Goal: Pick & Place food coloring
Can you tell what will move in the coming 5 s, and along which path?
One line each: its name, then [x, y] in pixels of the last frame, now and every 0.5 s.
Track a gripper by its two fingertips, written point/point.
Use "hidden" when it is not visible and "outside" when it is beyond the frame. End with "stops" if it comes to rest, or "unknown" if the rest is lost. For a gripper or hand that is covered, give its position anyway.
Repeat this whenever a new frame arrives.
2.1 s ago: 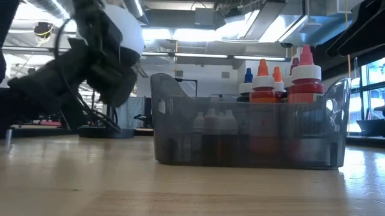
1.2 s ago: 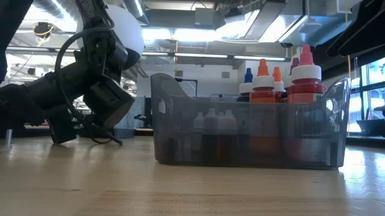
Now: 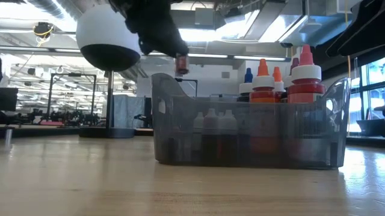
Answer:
small red food coloring bottle: [182, 62] [206, 103] [204, 100] [200, 102] [197, 112] [197, 119] [195, 125] stops
gray translucent bin of bottles: [250, 126] [250, 126] [250, 126] [250, 126] [249, 126] [242, 125] [233, 125] stops
robot's left gripper: [185, 56]/[185, 53] [209, 96]/[211, 95] [208, 92]/[209, 91] [197, 96]/[199, 96] [197, 99]/[199, 98] [200, 112]/[202, 111] [200, 112]/[203, 111] [186, 59]/[186, 56] [138, 56]/[135, 51] [116, 67]/[113, 63] [105, 67]/[102, 63]
robot's right gripper: [344, 43]/[331, 44] [344, 42]/[331, 43] [344, 42]/[331, 43] [344, 43]/[331, 44] [344, 43]/[331, 44] [344, 42]/[331, 43] [344, 42]/[331, 43] [348, 46]/[330, 42] [341, 58]/[331, 62] [335, 37]/[313, 53] [343, 31]/[319, 49]

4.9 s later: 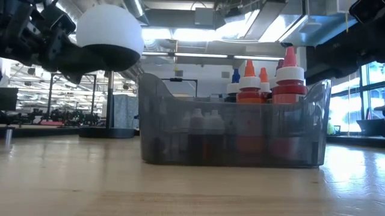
robot's left gripper: [107, 65]/[104, 61] [102, 64]/[99, 60] [103, 57]/[100, 52] stops
robot's right gripper: [341, 29]/[318, 47] [354, 26]/[326, 44] [373, 1]/[338, 22] [373, 5]/[338, 25] stops

